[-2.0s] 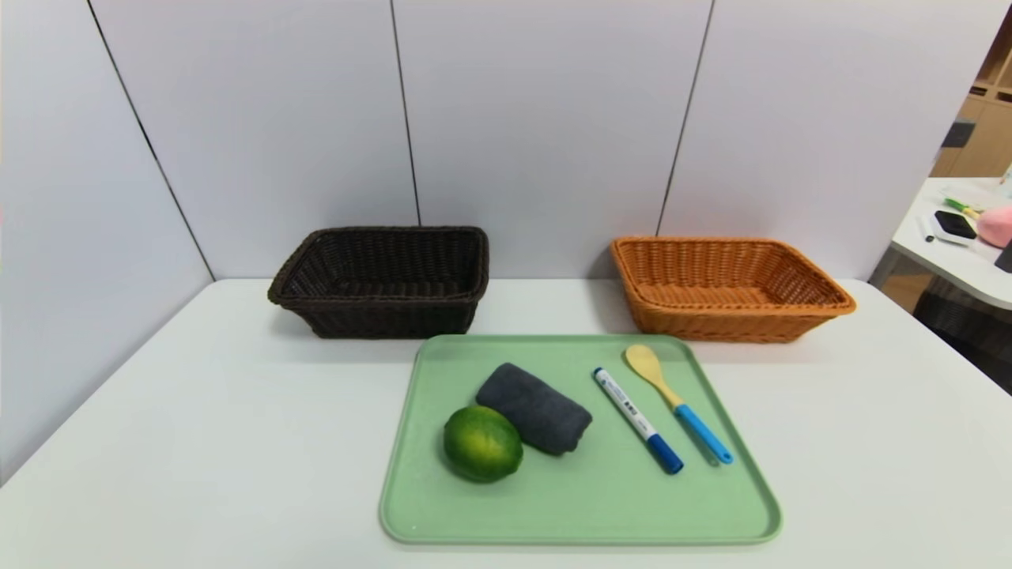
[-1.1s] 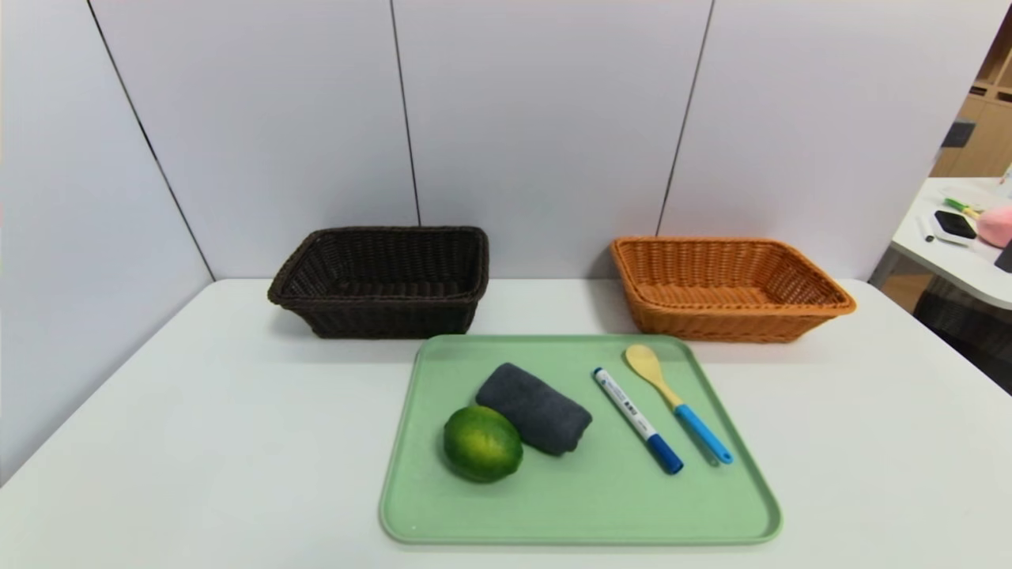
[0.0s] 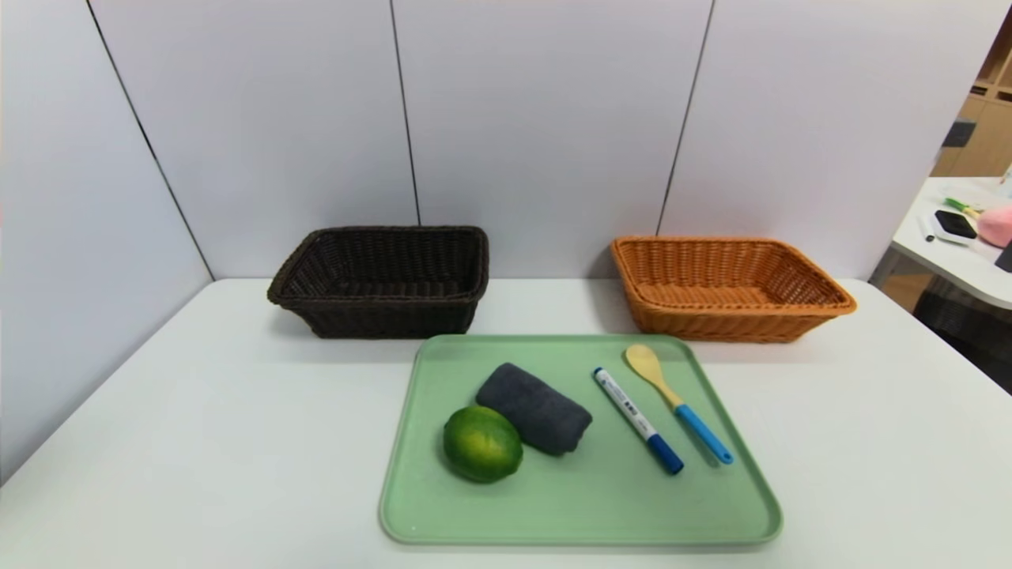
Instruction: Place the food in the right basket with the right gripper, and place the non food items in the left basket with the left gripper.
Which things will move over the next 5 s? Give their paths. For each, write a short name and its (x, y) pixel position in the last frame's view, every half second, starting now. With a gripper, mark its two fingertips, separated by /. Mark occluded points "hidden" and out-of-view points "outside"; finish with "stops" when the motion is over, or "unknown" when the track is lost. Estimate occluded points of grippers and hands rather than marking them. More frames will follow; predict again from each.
robot's left gripper: outside (28, 227)/(146, 245) (106, 256)/(211, 282) (161, 274)/(258, 302) (173, 300)/(267, 330) stops
robot's right gripper: outside (682, 100)/(740, 77) (497, 304)/(572, 254) (467, 398)/(545, 339) (445, 442)/(528, 385) (437, 456)/(518, 401) (435, 464)/(513, 411) (439, 468)/(516, 420) (429, 477)/(507, 429) (428, 489)/(505, 441) (432, 487)/(507, 440)

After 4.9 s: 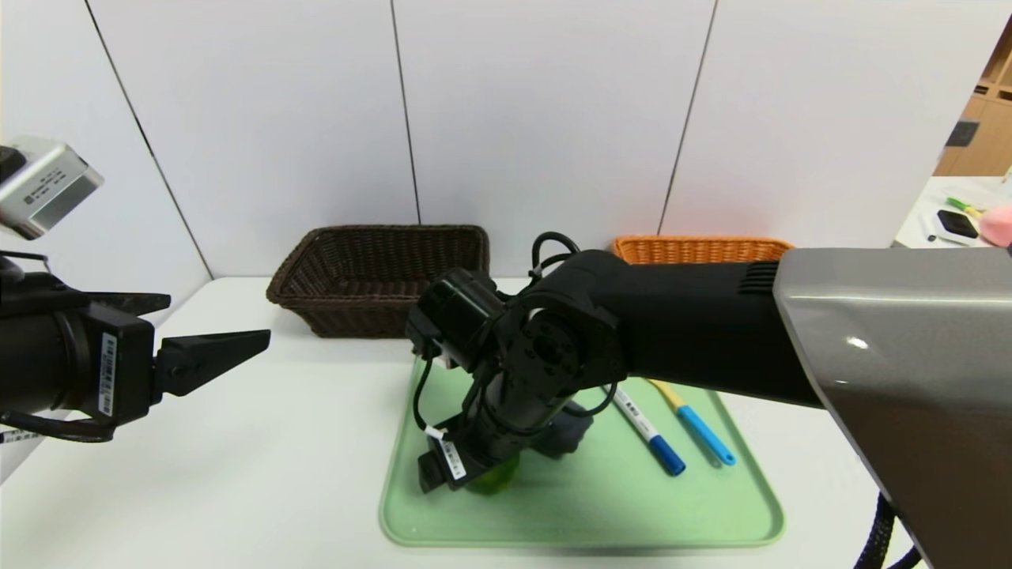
green lime: (481, 455) (480, 455) (478, 457) (495, 395) (512, 333) (583, 264) (696, 217) (736, 234) (728, 256) (727, 267) (729, 276)
robot's left gripper: (170, 305)/(265, 334) (170, 305)/(265, 335) (170, 305)/(265, 334) (173, 314)/(267, 344) (164, 317)/(262, 347) (177, 305)/(273, 336) (187, 307)/(284, 331) (177, 297)/(279, 314) stops
robot's right gripper: (432, 487)/(507, 441) (433, 484)/(508, 437) (445, 475)/(498, 442) (449, 467)/(493, 440) (444, 382)/(492, 362) (566, 249)/(610, 243) (678, 207)/(721, 211) (712, 233)/(753, 240) (704, 258)/(742, 266) (708, 262)/(745, 271) (707, 271)/(744, 280)

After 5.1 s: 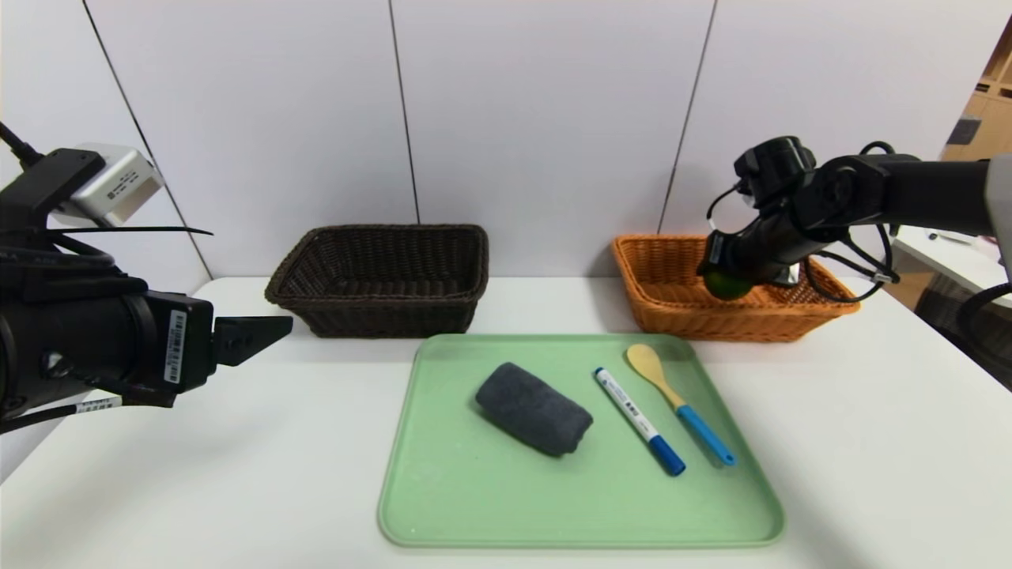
green lime: (729, 278) (722, 279) (746, 297) (741, 296) (738, 296) hidden (738, 296) (738, 296) hidden hidden (738, 296)
rolled dark grey towel: (534, 411) (534, 411) (534, 411) (534, 411) (534, 411) (534, 411) (534, 411) (534, 411) (533, 412) (524, 414) (509, 382)
robot's left gripper: (186, 302)/(286, 321) (194, 297)/(293, 315) (202, 282)/(301, 299) (238, 270)/(335, 288) (226, 296)/(323, 320) (212, 339)/(302, 380) (207, 338)/(298, 379) (204, 337)/(295, 377) (203, 336)/(295, 376) (197, 333)/(290, 373) (184, 340)/(277, 381)
robot's right gripper: (707, 274)/(743, 282) (705, 267)/(757, 279) (704, 195)/(771, 208) (641, 152)/(727, 160) (635, 274)/(719, 250) (581, 356)/(647, 319) (526, 393)/(587, 356) (502, 424)/(560, 385) (498, 441)/(556, 400) (511, 436)/(539, 415) (504, 395)/(513, 391)

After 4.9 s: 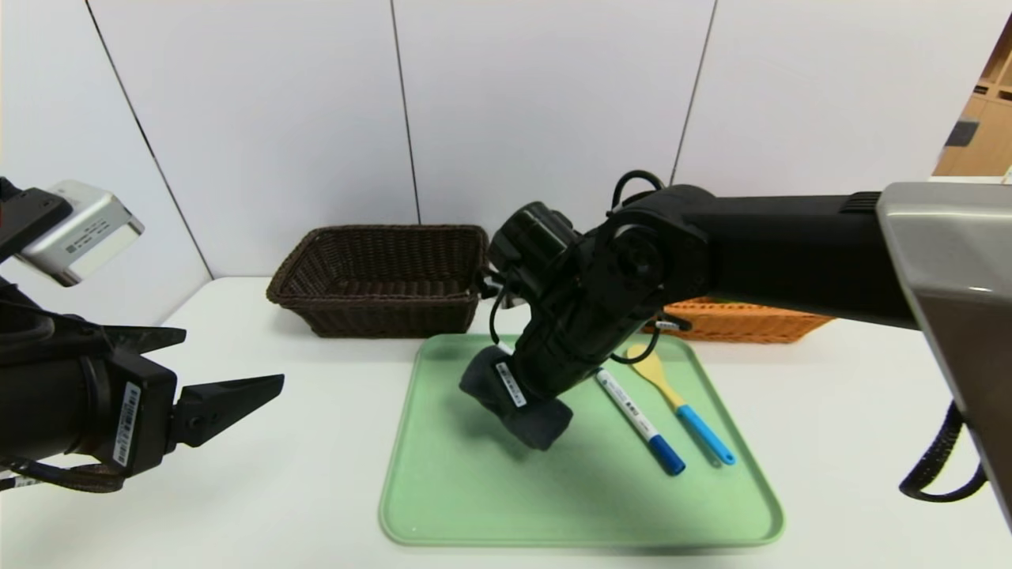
rolled dark grey towel: (516, 398) (471, 280) (438, 207) (446, 226) (449, 240) (446, 261) (444, 274) (444, 275) (444, 275) (444, 275) hidden
robot's left gripper: (185, 339)/(279, 379) (173, 360)/(267, 403) (166, 363)/(261, 407) (173, 362)/(267, 405) (186, 360)/(278, 403) (188, 360)/(281, 403) (187, 361)/(279, 404) (190, 353)/(282, 395) (202, 313)/(296, 351) (275, 271)/(370, 306) (400, 255)/(497, 289)
robot's right gripper: (509, 406)/(517, 401) (460, 279)/(469, 276) (431, 201)/(440, 200) (446, 214)/(454, 213) (430, 235)/(458, 230) (417, 234)/(465, 225) (393, 229)/(452, 218) (412, 159)/(486, 148) (521, 124)/(609, 109) (726, 155)/(819, 138) (865, 251)/(974, 236)

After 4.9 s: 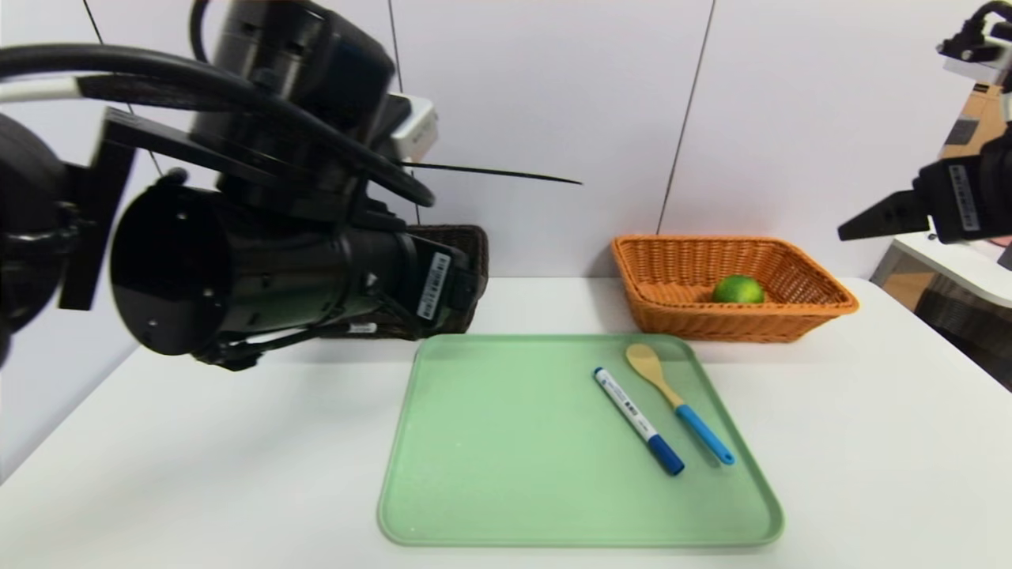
robot's left gripper: (382, 248)/(479, 280) (475, 316)/(571, 355) (513, 324)/(609, 351) (550, 377)/(642, 395) (574, 386)/(668, 394) (574, 397)/(663, 407) (580, 406)/(667, 421) (583, 416)/(669, 434) (575, 409)/(657, 435) (574, 405)/(656, 422) (555, 413)/(637, 424)
robot's right gripper: (847, 238)/(952, 221) (882, 293)/(982, 289) (869, 302)/(962, 307) (878, 316)/(972, 324) (883, 316)/(977, 324) (885, 321)/(979, 329) (890, 327)/(983, 335) (892, 328)/(984, 336) (888, 325)/(979, 333) (884, 328)/(973, 336) (880, 324)/(968, 331)

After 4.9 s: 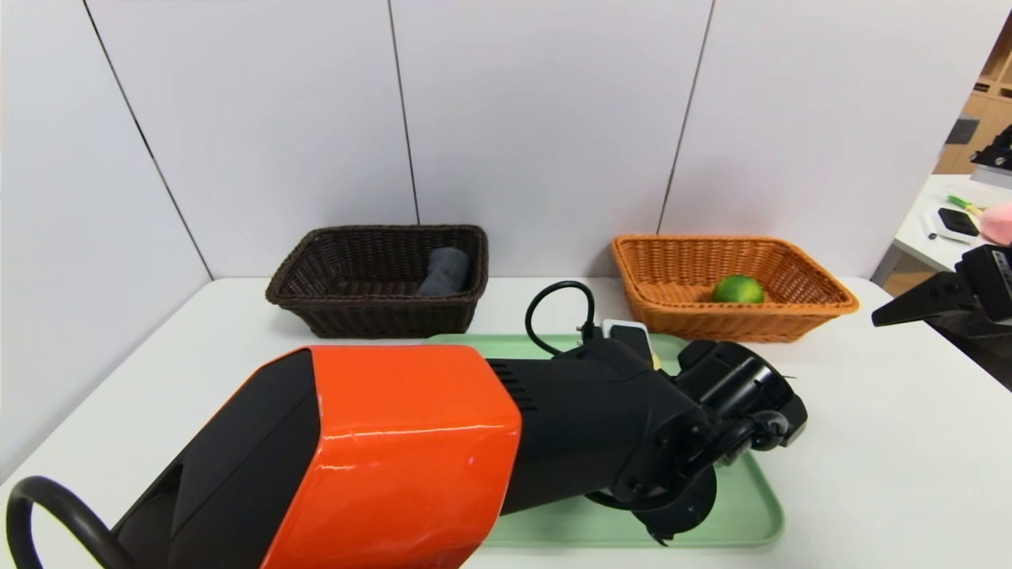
robot's left gripper: (555, 413)/(637, 424) (556, 416)/(637, 427) (558, 418)/(640, 426) (585, 425)/(621, 428) (604, 421)/(606, 421) (602, 420)/(604, 420) (600, 423)/(602, 424) (579, 411)/(625, 422) (530, 388)/(608, 411) (440, 403)/(529, 429) (393, 375)/(477, 390)

